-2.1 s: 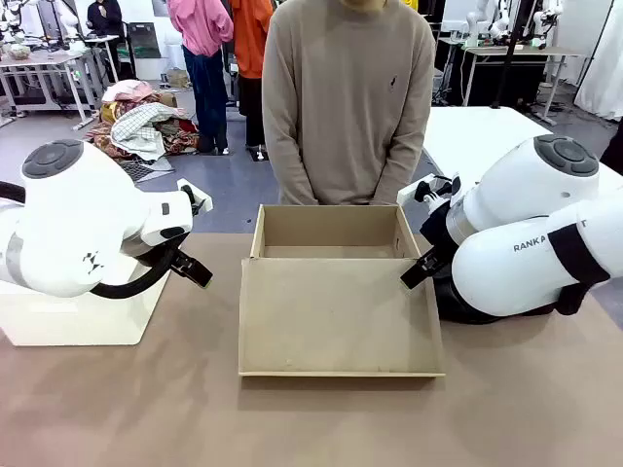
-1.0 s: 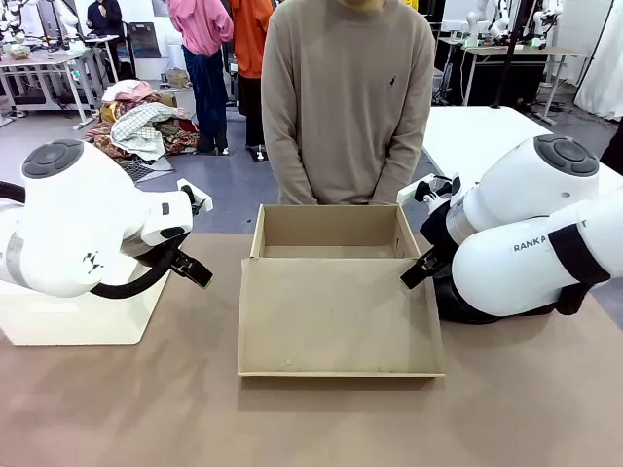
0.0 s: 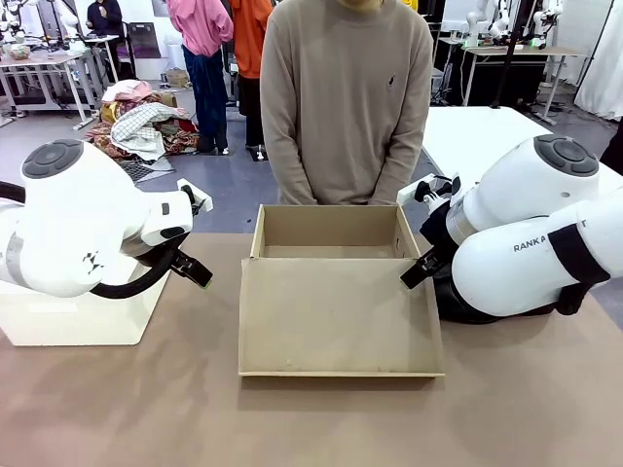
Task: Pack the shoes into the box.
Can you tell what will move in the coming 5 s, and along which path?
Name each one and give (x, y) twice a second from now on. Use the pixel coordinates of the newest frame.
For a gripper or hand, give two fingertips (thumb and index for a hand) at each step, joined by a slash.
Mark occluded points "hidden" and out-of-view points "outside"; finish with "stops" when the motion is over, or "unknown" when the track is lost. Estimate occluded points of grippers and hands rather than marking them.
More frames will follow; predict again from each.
white tissue paper: (86, 248) (86, 248) (86, 248) (86, 248) (86, 248) (86, 248) (86, 248) (86, 248) (86, 248) (86, 248) (83, 229)
hand on the left: outside outside outside (326, 205)/(322, 217) (322, 201)/(319, 213) outside outside outside (195, 211)/(183, 225) (107, 224)/(80, 228) (93, 207)/(67, 207)
hand on the right: outside outside outside (297, 177)/(300, 195) (289, 170)/(287, 179) outside (401, 220)/(405, 232) outside outside outside outside
robot's left gripper: (207, 287)/(174, 268) (207, 285)/(174, 266) (210, 255)/(176, 234) (206, 233)/(172, 210) (203, 221)/(172, 194) (189, 192)/(167, 159) (175, 181)/(156, 150) (171, 182)/(153, 155) stops
robot's right gripper: (438, 260)/(407, 283) (438, 260)/(407, 283) (452, 235)/(419, 258) (467, 210)/(432, 233) (470, 194)/(438, 219) (479, 157)/(450, 185) (494, 145)/(472, 171) (502, 153)/(486, 178) stops

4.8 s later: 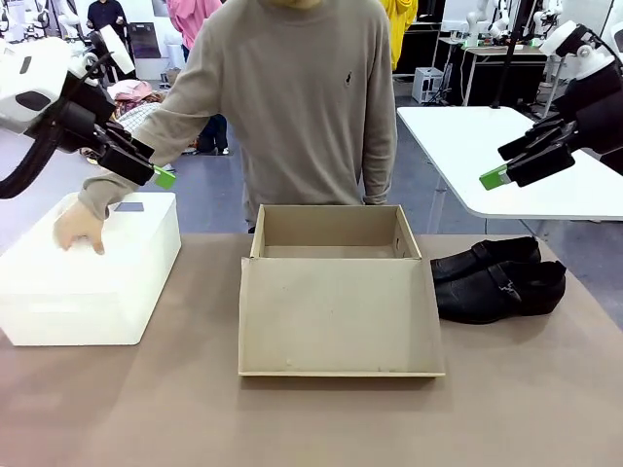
white tissue paper: (86, 248) (78, 199) (131, 86) (243, 90) (330, 141) (350, 189) (337, 216) (332, 245) (339, 277) (341, 274) (341, 288)
hand on the left: (101, 253)/(68, 248) (82, 139)/(64, 145) (156, 34)/(141, 29) (223, 50)/(219, 57) (253, 127)/(256, 141) (279, 207)/(284, 225) (319, 261)/(323, 285) (346, 309)/(349, 335) (350, 348)/(353, 371) (351, 350)/(354, 369) (364, 319)/(352, 355)
hand on the right: outside (352, 202)/(353, 215) (278, 125)/(265, 163) (327, 127)/(325, 146) (362, 138)/(365, 147) (375, 155)/(380, 164) (378, 171)/(387, 185) (376, 186)/(387, 201) (364, 199)/(378, 210) (371, 175)/(354, 180) (331, 231)/(339, 255)
robot's right gripper: (502, 156)/(485, 181) (506, 153)/(489, 178) (540, 131)/(534, 159) (552, 134)/(563, 165) (544, 141)/(559, 172) (549, 139)/(563, 170) (541, 145)/(553, 176) (526, 162)/(538, 192) (524, 189)/(537, 217) (518, 197)/(531, 224) (520, 198)/(533, 225)

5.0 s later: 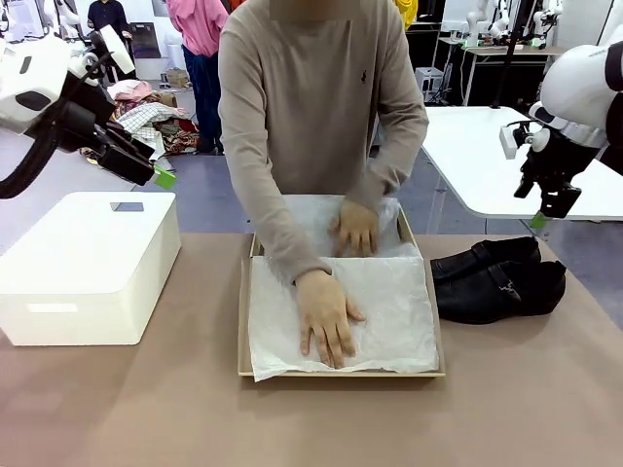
black leather shoe: (483, 263) (483, 263) (483, 263) (483, 263) (483, 263) (483, 263) (483, 263) (483, 262) (483, 261) (485, 250) (493, 221)
hand on the left: (364, 319)/(352, 355) (346, 283)/(342, 313) (305, 214)/(306, 228) (293, 183)/(292, 197) (280, 151)/(277, 166) (235, 148)/(247, 160) (262, 198)/(260, 212) outside outside outside outside
hand on the right: (331, 231)/(339, 255) (328, 247)/(339, 263) (319, 226)/(326, 249) (329, 206)/(339, 222) (339, 186)/(351, 195) (367, 188)/(376, 193) (386, 205)/(391, 215) outside outside outside outside
robot's right gripper: (520, 198)/(533, 225) (515, 199)/(526, 225) (507, 202)/(516, 228) (503, 214)/(512, 238) (499, 221)/(509, 245) (497, 228)/(509, 251) (499, 232)/(511, 255) (499, 239)/(507, 254) (501, 247)/(503, 251) (504, 242)/(504, 243) (524, 206)/(525, 207)

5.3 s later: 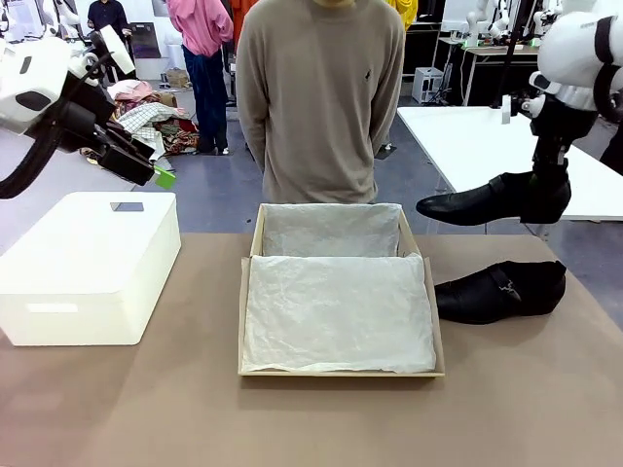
black leather shoe: (500, 200) (473, 185) (445, 186) (444, 186) (436, 188) (403, 190) (367, 200) (350, 213) (346, 224) (343, 234) (343, 244)
robot's right gripper: (530, 188)/(530, 189) (507, 172)/(507, 173) (480, 170)/(480, 171) (478, 171)/(478, 172) (476, 172)/(476, 173) (439, 175)/(439, 176) (400, 187)/(399, 188) (384, 200)/(384, 201) (377, 214)/(377, 215) (377, 221)/(377, 222) (377, 224)/(377, 226)

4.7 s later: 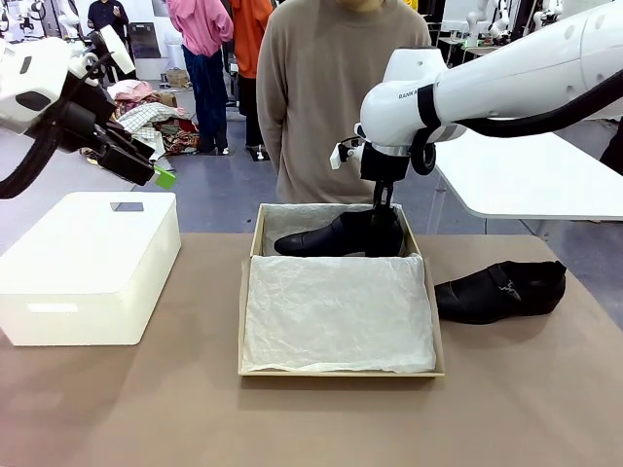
black leather shoe: (343, 237) (344, 248) (345, 255) (345, 255) (345, 255) (345, 255) (345, 255) (345, 255) (346, 246) (335, 235) (329, 239)
hand on the left: outside outside outside outside outside outside (268, 216)/(259, 231) (279, 209)/(269, 223) (295, 174)/(290, 184) (310, 204)/(313, 218) (311, 227)/(315, 243)
hand on the right: outside outside outside outside outside outside (404, 201)/(409, 214) (369, 235)/(367, 248) (361, 243)/(368, 255) (348, 224)/(353, 246) (342, 223)/(346, 242)
robot's right gripper: (377, 224)/(377, 225) (377, 221)/(376, 228) (376, 204)/(375, 221) (378, 198)/(378, 218) (378, 199)/(377, 219) (405, 172)/(405, 194) (461, 171)/(467, 195) (478, 179)/(486, 202) (478, 180)/(486, 203) (478, 180)/(486, 203) (493, 192)/(504, 217)

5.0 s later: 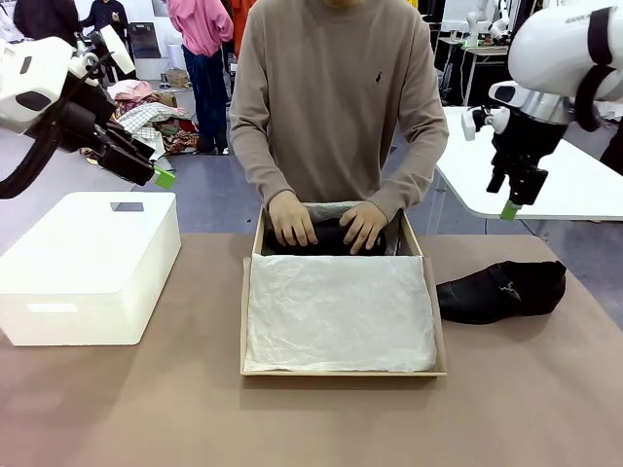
hand on the left: (311, 227)/(315, 243) (313, 220)/(317, 234) (317, 227)/(322, 243) (281, 174)/(271, 186) (289, 172)/(281, 182) (280, 205)/(304, 204) (325, 214)/(318, 238) (328, 228)/(316, 248) (323, 232)/(314, 251) (330, 219)/(320, 247) (310, 178)/(309, 199)
hand on the right: (342, 223)/(346, 242) (336, 227)/(346, 234) (339, 241)/(347, 249) (351, 211)/(351, 238) (378, 186)/(373, 193) (392, 199)/(391, 212) (378, 236)/(387, 249) (372, 247)/(381, 261) (340, 226)/(352, 253) (335, 218)/(354, 253) (362, 182)/(376, 208)
robot's right gripper: (493, 192)/(504, 217) (518, 211)/(532, 237) (521, 219)/(536, 246) (521, 219)/(536, 246) (522, 219)/(536, 246) (535, 229)/(548, 256) (535, 240)/(545, 267) (529, 249)/(539, 275) (523, 252)/(534, 277) (520, 257)/(531, 281) (517, 264)/(527, 283)

